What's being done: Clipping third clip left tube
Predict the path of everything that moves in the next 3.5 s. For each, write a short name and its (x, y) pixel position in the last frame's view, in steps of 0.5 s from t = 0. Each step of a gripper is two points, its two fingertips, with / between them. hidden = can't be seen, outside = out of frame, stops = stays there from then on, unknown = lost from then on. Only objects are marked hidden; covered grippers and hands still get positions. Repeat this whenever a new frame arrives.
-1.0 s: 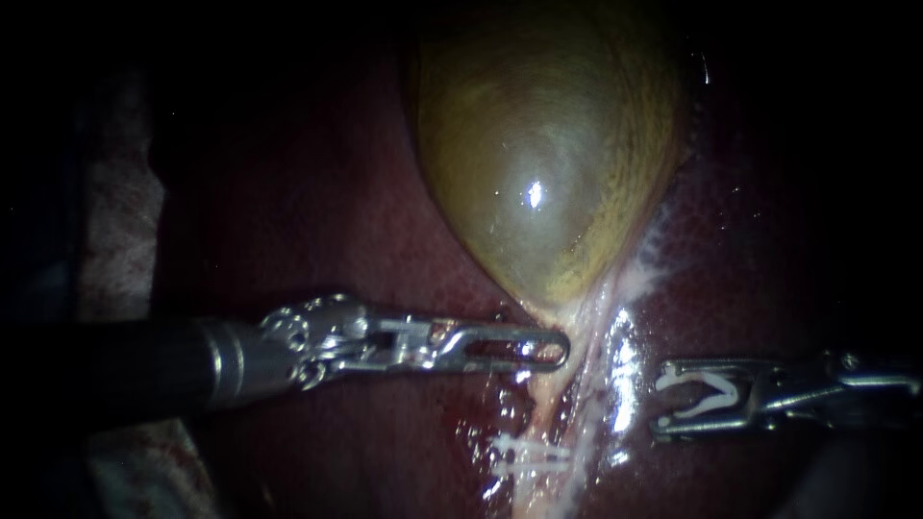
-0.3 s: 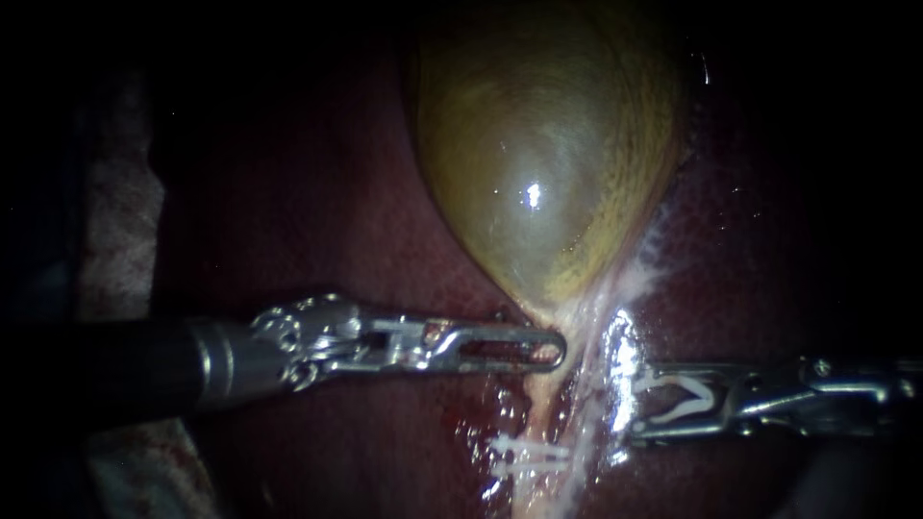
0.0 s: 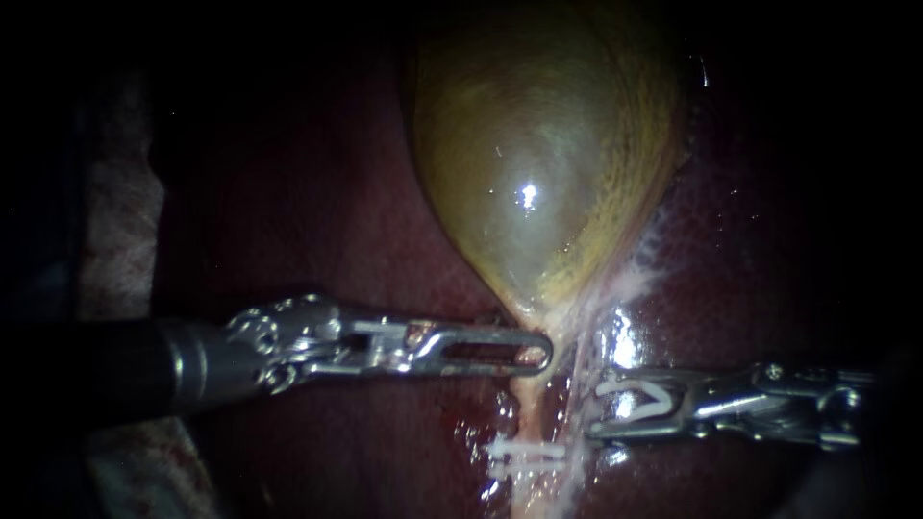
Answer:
white surgical clip: (637, 401) (580, 414) (557, 412) (532, 415) (507, 417) (491, 417) stops
pale pink tissue tube: (531, 412) (525, 415) (513, 417) (511, 418) stops
left gripper: (552, 352)/(545, 356) (547, 359)/(539, 362) (529, 362)/(522, 365) stops
right gripper: (600, 378)/(590, 434) (549, 389)/(529, 444) (532, 388)/(511, 440) (508, 392)/(487, 442) (484, 397)/(464, 445) (468, 401)/(451, 442) (461, 407)/(453, 426) (460, 408)/(454, 424)

